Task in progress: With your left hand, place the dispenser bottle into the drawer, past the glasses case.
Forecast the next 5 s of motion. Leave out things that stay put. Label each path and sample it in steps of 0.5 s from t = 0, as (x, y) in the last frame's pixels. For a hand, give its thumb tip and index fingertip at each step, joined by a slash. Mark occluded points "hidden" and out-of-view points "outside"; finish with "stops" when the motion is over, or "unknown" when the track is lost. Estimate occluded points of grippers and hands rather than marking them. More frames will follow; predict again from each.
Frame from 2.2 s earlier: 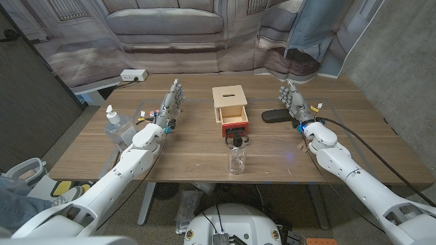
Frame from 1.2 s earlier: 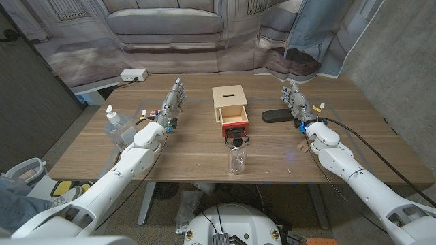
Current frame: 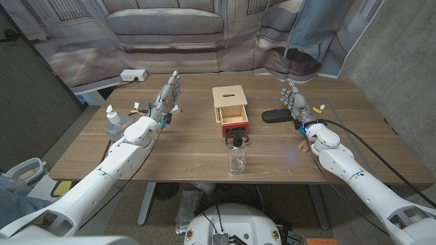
left robot hand: (176, 71)/(178, 77) (174, 66)/(177, 72) (172, 63)/(175, 69) (171, 60)/(173, 66) (170, 57)/(171, 64) (168, 55)/(170, 62) (171, 57)/(172, 63) (175, 59)/(173, 63) (178, 61)/(175, 63) (183, 64)/(179, 63) (188, 69)/(185, 65)

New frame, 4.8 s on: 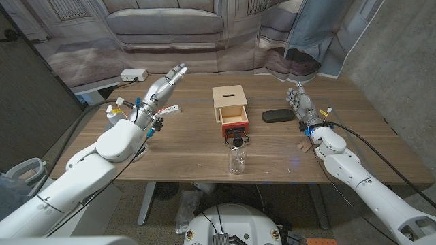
left robot hand: (187, 67)/(183, 65) (191, 72)/(187, 67) (194, 76)/(191, 69) (198, 79)/(195, 72) (202, 83)/(198, 75) (205, 86)/(202, 78) (209, 90)/(206, 80) (213, 94)/(210, 83) (218, 98)/(213, 86) (222, 103)/(216, 88) (227, 110)/(221, 91)
right robot hand: (298, 82)/(290, 89) (298, 80)/(290, 88) (297, 79)/(288, 86) (297, 78)/(288, 86) (296, 78)/(287, 86) (296, 77)/(287, 85) (296, 76)/(287, 84) (295, 75)/(287, 83) (294, 73)/(285, 81) stops

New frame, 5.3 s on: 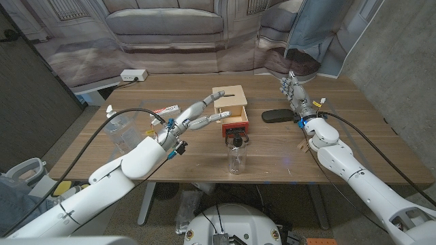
left robot hand: (230, 114)/(224, 93) (237, 119)/(230, 96) (243, 125)/(234, 100) (245, 130)/(235, 102) (248, 136)/(236, 106) (249, 140)/(234, 110) (249, 141)/(235, 113) (250, 143)/(236, 115) (251, 145)/(236, 118) stops

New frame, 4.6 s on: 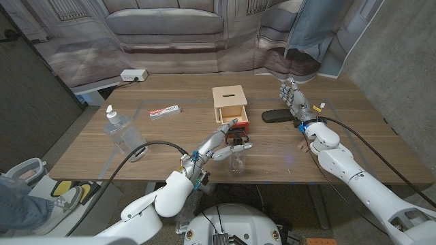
clear dispenser bottle with black pump: (237, 155) (237, 155) (237, 153) (237, 151) (235, 147) (234, 145) (234, 144) (234, 143) (234, 141) stops
left robot hand: (253, 145)/(237, 120) (254, 145)/(239, 121) (255, 144)/(241, 122) (255, 143)/(243, 122) (254, 141)/(245, 125) (253, 141)/(247, 124) (252, 140)/(248, 124) (252, 140)/(247, 123) (251, 139)/(248, 122) (251, 138)/(249, 121) (250, 135)/(250, 118)
right robot hand: (291, 78)/(283, 85) (291, 78)/(283, 86) (293, 79)/(284, 86) (295, 79)/(286, 86) (296, 78)/(287, 86) (296, 78)/(287, 86) (296, 78)/(287, 86) (296, 78)/(287, 85) (298, 77)/(289, 85) (300, 76)/(291, 84) (302, 76)/(292, 83)

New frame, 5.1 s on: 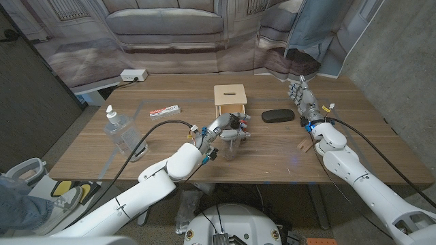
clear dispenser bottle with black pump: (232, 139) (231, 136) (233, 133) (233, 129) (232, 126) (231, 124) (230, 120) (231, 116) (230, 110) (230, 105) (232, 102)
left robot hand: (250, 135)/(250, 118) (250, 129)/(252, 114) (251, 126)/(253, 111) (251, 121)/(254, 106) (251, 118)/(254, 103) (252, 115)/(255, 101) (252, 112)/(255, 97) (252, 108)/(255, 93) (250, 101)/(253, 86) (250, 96)/(254, 80) (252, 94)/(256, 78)

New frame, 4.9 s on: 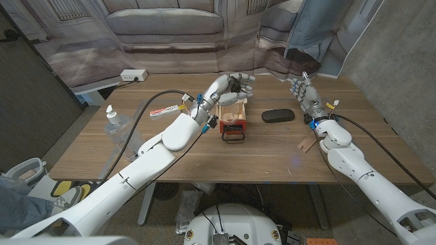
clear dispenser bottle with black pump: (232, 103) (232, 101) (232, 99) (231, 96) (229, 94) (226, 93) stops
left robot hand: (252, 94)/(255, 78) (253, 93)/(257, 77) (252, 89)/(255, 73) (250, 86)/(253, 71) (247, 83)/(250, 68) stops

